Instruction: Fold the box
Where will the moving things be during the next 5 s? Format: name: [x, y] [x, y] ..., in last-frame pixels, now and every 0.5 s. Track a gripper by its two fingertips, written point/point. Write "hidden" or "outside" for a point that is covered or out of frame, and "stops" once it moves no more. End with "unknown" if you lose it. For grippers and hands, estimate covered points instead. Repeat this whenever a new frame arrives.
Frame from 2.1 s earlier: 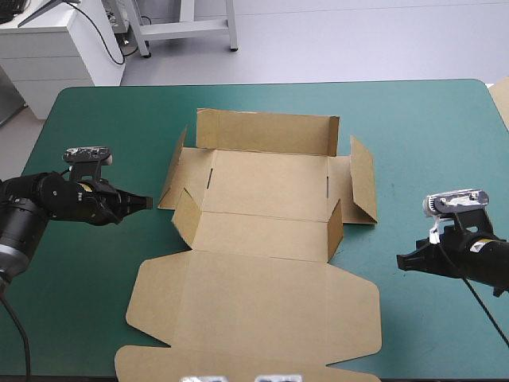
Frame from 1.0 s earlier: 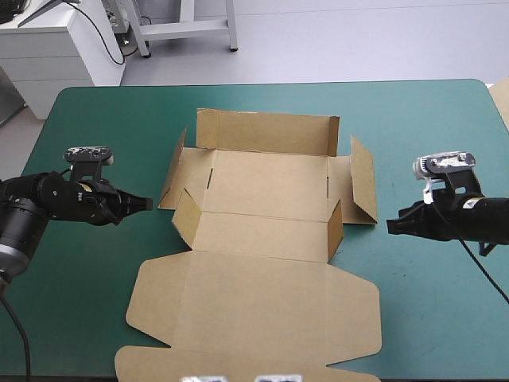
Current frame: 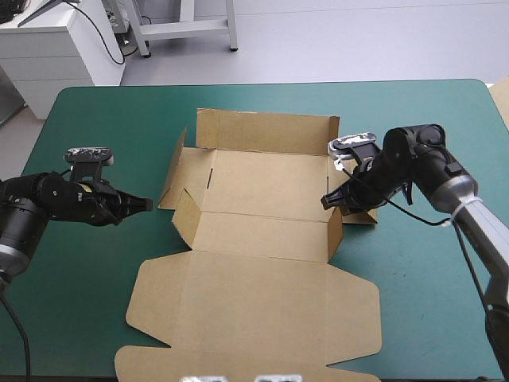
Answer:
brown cardboard box: [259, 247] [259, 247] [259, 247] [266, 246] [272, 245] [257, 245] [245, 257] [242, 267] stops
right gripper: [342, 213]/[359, 211] [330, 229]/[348, 225] [328, 232]/[345, 229] [328, 220]/[339, 218] [327, 209]/[333, 207] [292, 179]/[295, 175] [262, 179]/[264, 174] [253, 188]/[255, 178] [261, 183]/[266, 167] [324, 146]/[336, 132] [383, 160]/[402, 152]

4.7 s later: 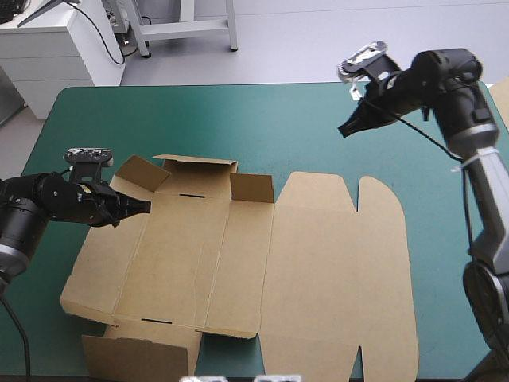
left gripper: [112, 213]/[116, 214] [112, 213]/[116, 214] [101, 206]/[105, 207] [79, 190]/[83, 190] [24, 201]/[38, 201] [30, 227]/[55, 229] [36, 238]/[69, 241] [59, 250]/[89, 256] [78, 254]/[103, 262] [89, 256]/[114, 265] [93, 257]/[119, 266]
right gripper: [364, 124]/[382, 113] [396, 183]/[415, 179] [400, 199]/[419, 195] [402, 210]/[422, 206] stops

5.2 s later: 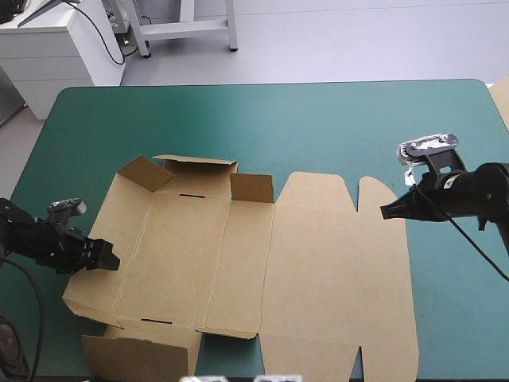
brown cardboard box: [243, 267] [244, 267] [245, 267] [247, 268] [254, 261] [270, 248] [293, 243] [309, 248] [318, 255] [322, 254] [326, 253]
left gripper: [93, 257]/[119, 266] [94, 260]/[114, 267] [95, 262]/[112, 267] [107, 263]/[113, 266] [123, 219]/[127, 222] [164, 171]/[167, 175] [228, 146]/[229, 151] [257, 147]/[257, 152] [277, 151]/[276, 156] [283, 151]/[282, 156] [290, 150]/[288, 155]
right gripper: [402, 207]/[420, 203] [402, 207]/[420, 203] [402, 207]/[420, 203] [402, 208]/[420, 204] [402, 209]/[420, 205] [402, 209]/[420, 205] [402, 209]/[420, 205] [403, 204]/[420, 200] [405, 188]/[422, 185] [414, 161]/[429, 158] [422, 133]/[437, 131]

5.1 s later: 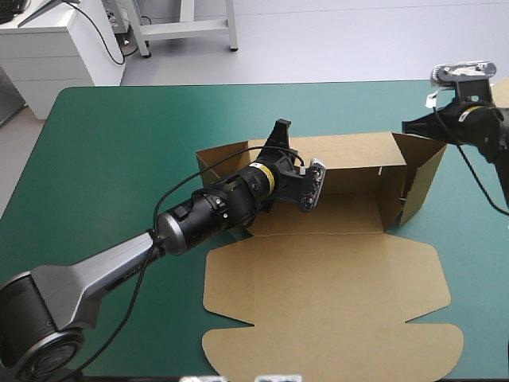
right gripper: [424, 127]/[438, 126] [424, 119]/[435, 118] [421, 109]/[430, 109] [417, 122]/[425, 122] [417, 132]/[425, 131] [414, 155]/[421, 153] [405, 179]/[412, 177] [401, 190]/[410, 187] [399, 194]/[409, 188] [392, 191]/[404, 185] [384, 189]/[399, 182]

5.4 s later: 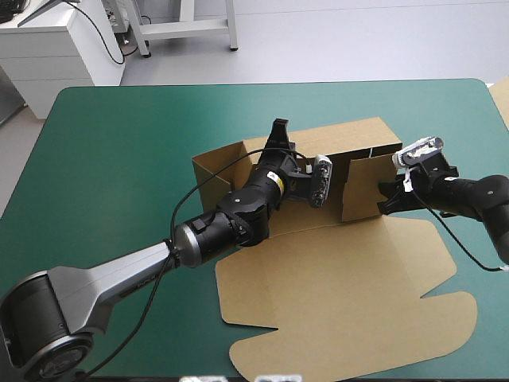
brown cardboard box: [328, 242] [322, 239] [317, 236] [317, 235] [324, 232] [308, 231] [322, 234] [312, 250] [307, 250] [315, 247] [323, 245]
left gripper: [292, 145]/[291, 150] [289, 143]/[288, 148] [286, 142]/[285, 147] [285, 141]/[285, 146] [285, 140]/[285, 145] [284, 138]/[283, 143] [290, 138]/[289, 143] [297, 144]/[296, 149] [305, 146]/[303, 150] stops
right gripper: [379, 187]/[395, 179] [377, 182]/[393, 175] [374, 177]/[390, 170] [373, 175]/[389, 167] [364, 169]/[385, 158] [353, 167]/[371, 157] [376, 158]/[391, 152] [376, 189]/[391, 183] [363, 199]/[385, 195] [371, 186]/[390, 183] [378, 175]/[395, 172]

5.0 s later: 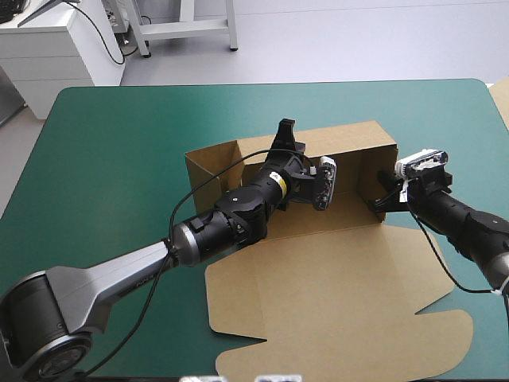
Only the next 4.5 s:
brown cardboard box: [322, 245] [329, 247] [333, 247] [329, 247] [326, 247] [322, 245] [319, 237] [315, 234] stops
left gripper: [302, 144]/[301, 149] [321, 143]/[320, 174] [335, 152]/[344, 198] [227, 140]/[254, 174] [118, 129]/[165, 149] [73, 152]/[120, 161] [71, 157]/[118, 168] [72, 158]/[118, 169] [72, 166]/[116, 174] [72, 166]/[116, 174]
right gripper: [378, 175]/[395, 172] [382, 175]/[390, 173] [388, 175]/[394, 174] [390, 175]/[395, 174] [392, 175]/[397, 174] [373, 167]/[378, 166] [354, 152]/[361, 151] [350, 136]/[366, 133] [347, 144]/[360, 140] [353, 162]/[360, 159]

